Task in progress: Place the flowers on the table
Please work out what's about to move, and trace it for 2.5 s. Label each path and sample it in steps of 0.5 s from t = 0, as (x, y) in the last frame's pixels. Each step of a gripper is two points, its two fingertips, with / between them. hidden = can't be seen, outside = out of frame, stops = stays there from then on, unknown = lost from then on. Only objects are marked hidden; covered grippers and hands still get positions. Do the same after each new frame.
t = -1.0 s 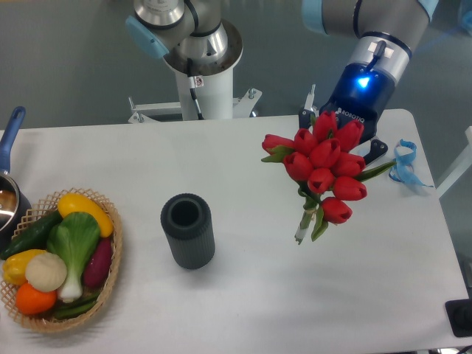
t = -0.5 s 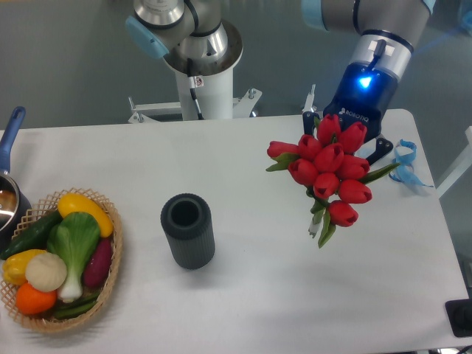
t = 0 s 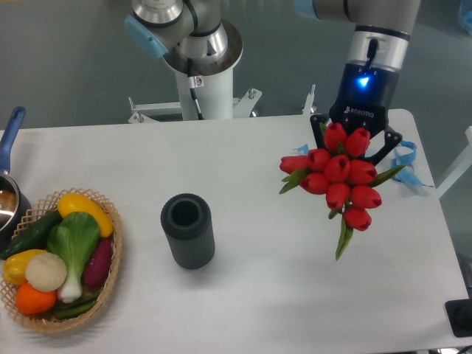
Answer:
red tulip bouquet: (341, 179) (322, 227) (321, 259) (316, 278) (314, 287) (314, 289)
gripper: (348, 188)/(329, 183) (339, 212)/(323, 206) (337, 245)/(324, 238) (329, 274)/(316, 266) (339, 285)/(304, 264) (377, 253)/(333, 237)

